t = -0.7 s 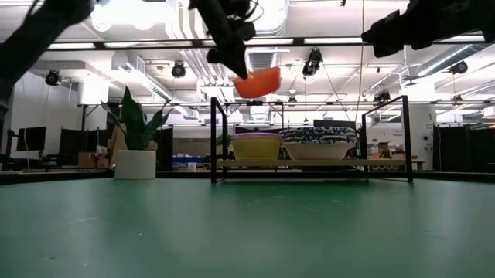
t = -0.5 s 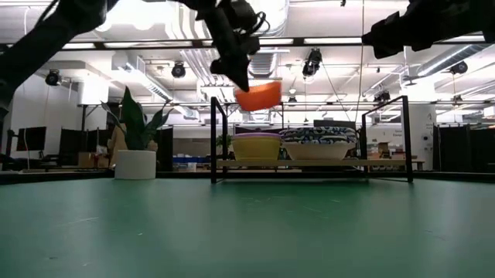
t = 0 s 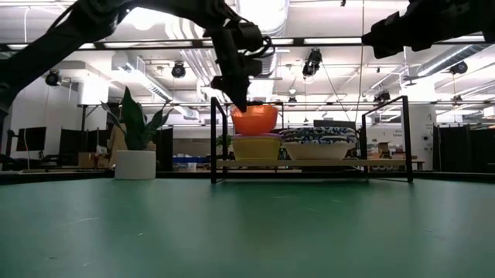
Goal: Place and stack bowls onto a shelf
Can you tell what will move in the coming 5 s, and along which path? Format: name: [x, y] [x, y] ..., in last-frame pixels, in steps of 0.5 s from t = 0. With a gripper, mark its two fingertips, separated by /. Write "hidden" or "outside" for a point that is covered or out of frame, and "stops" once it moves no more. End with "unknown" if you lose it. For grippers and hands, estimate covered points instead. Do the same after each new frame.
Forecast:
orange bowl: [254, 120] [255, 128] [255, 136] [255, 142] stops
robot's left gripper: [243, 112]/[243, 112] [244, 116]/[246, 116] [249, 114]/[250, 114] [247, 125]/[247, 125] [255, 75]/[255, 75] [202, 34]/[202, 34] [132, 21]/[132, 21] [115, 40]/[115, 40] [118, 59]/[118, 59] [120, 64]/[120, 64] [120, 64]/[120, 64]
robot's right gripper: [368, 36]/[364, 38] [368, 37]/[364, 38] [368, 37]/[364, 38] [368, 37]/[364, 38] [381, 42]/[377, 43] [400, 22]/[396, 24] [419, 12]/[414, 14] [413, 39]/[408, 41] [392, 80]/[390, 81] stops

